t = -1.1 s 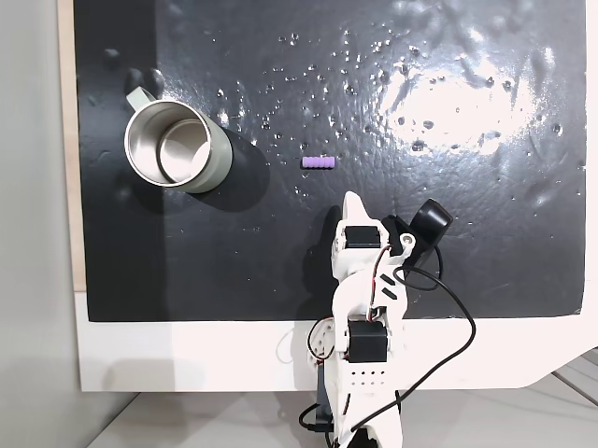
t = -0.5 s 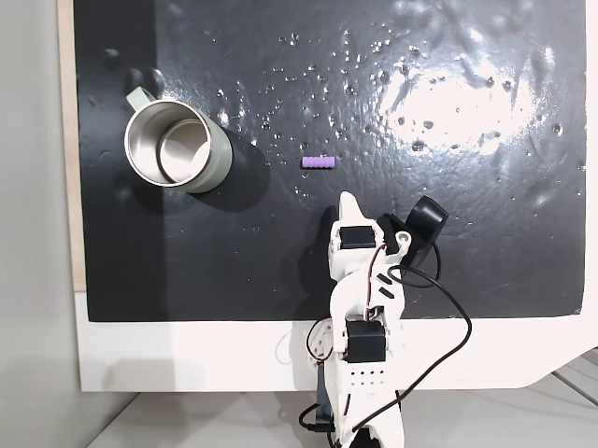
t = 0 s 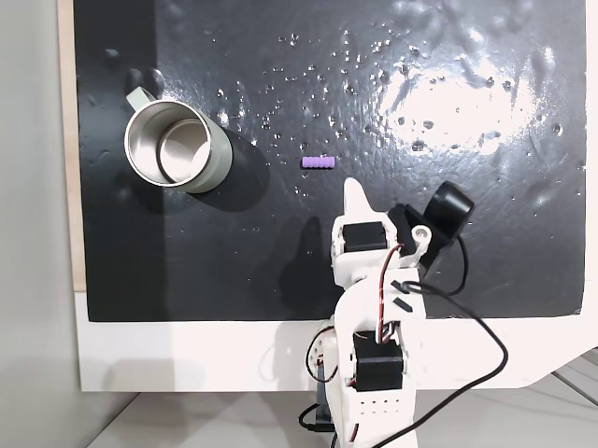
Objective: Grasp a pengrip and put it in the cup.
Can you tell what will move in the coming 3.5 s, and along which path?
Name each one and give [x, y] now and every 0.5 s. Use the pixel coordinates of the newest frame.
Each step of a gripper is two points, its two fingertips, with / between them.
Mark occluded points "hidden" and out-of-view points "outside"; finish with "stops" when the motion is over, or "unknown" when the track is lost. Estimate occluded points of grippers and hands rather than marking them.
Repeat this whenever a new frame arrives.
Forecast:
gripper: [357, 181]/[357, 181] [325, 179]/[327, 173] [318, 182]/[333, 141] [317, 178]/[331, 139] [318, 183]/[327, 152] [319, 178]/[319, 176] [305, 145]/[306, 143] [203, 155]/[202, 153]

